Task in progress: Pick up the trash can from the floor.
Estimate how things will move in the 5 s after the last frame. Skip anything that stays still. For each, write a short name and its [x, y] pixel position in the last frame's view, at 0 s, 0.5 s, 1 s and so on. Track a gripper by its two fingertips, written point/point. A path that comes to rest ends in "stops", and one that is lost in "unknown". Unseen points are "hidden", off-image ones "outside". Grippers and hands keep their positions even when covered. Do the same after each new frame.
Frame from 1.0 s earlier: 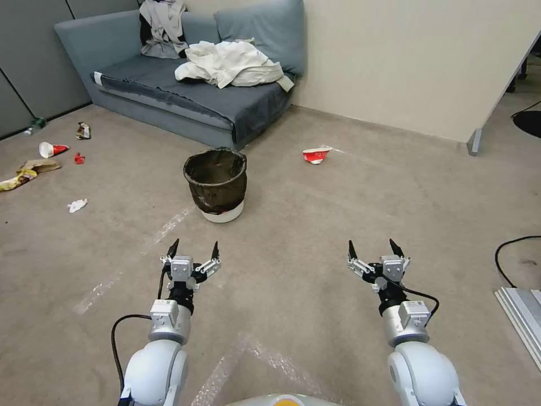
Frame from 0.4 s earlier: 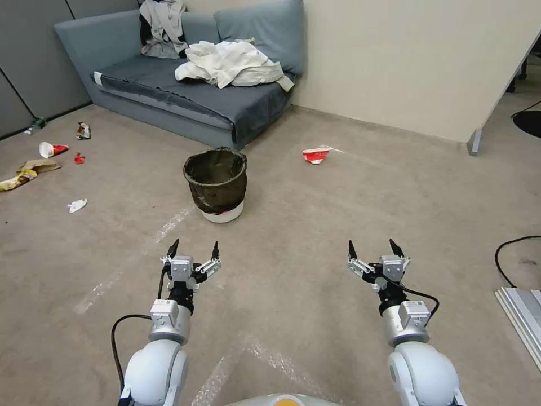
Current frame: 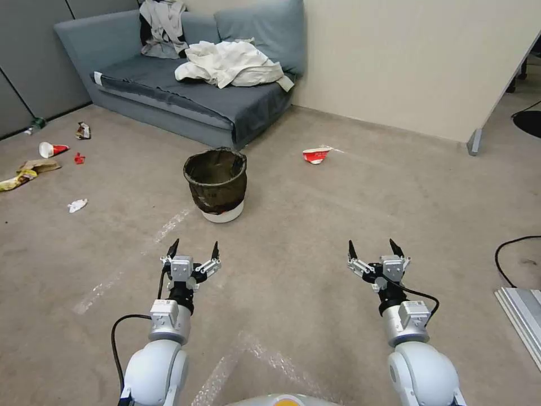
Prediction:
trash can with black liner: [216, 184] [216, 184] [216, 184] [219, 183] [224, 183] [238, 184] [252, 185] [253, 196] [251, 210] [251, 226] [250, 240]
robot's left gripper: [180, 240]/[218, 242] [155, 233]/[200, 234] [118, 221]/[174, 223] [108, 225]/[166, 226] [110, 226]/[167, 228] [111, 226]/[169, 228] [108, 223]/[166, 224] stops
robot's right gripper: [390, 237]/[350, 239] [402, 232]/[357, 231] [438, 222]/[383, 217] [435, 226]/[381, 220] [434, 227]/[381, 221] [435, 227]/[382, 221] [430, 228]/[377, 223] stops

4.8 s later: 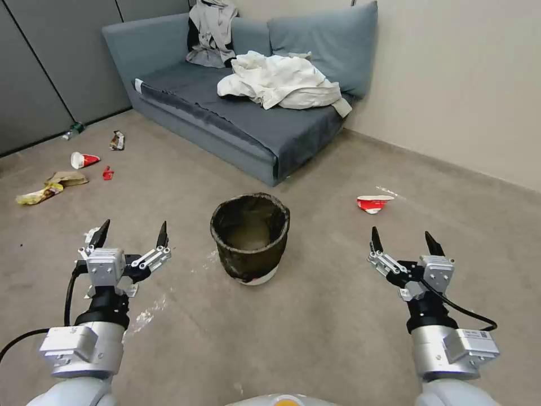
trash can with black liner: [250, 237] [249, 245] [248, 253] [248, 256] [248, 256] [248, 256] [248, 256] [249, 256] [251, 260] [251, 265] [248, 265]
robot's left gripper: [109, 221]/[167, 222] [112, 220]/[169, 221] [142, 216]/[187, 219] [163, 216]/[201, 218] [191, 237]/[225, 240] [193, 243]/[226, 244] [199, 248]/[230, 248] [206, 250]/[227, 249] [216, 250]/[219, 250] [215, 249]/[217, 248] [207, 237]/[209, 236]
robot's right gripper: [427, 229]/[375, 225] [428, 228]/[376, 223] [424, 234]/[373, 229] [417, 247]/[368, 242] [422, 250]/[373, 244] [422, 254]/[374, 248] [420, 254]/[373, 248] [420, 254]/[372, 248] [422, 253]/[374, 247] [423, 252]/[375, 246] [417, 250]/[370, 244]

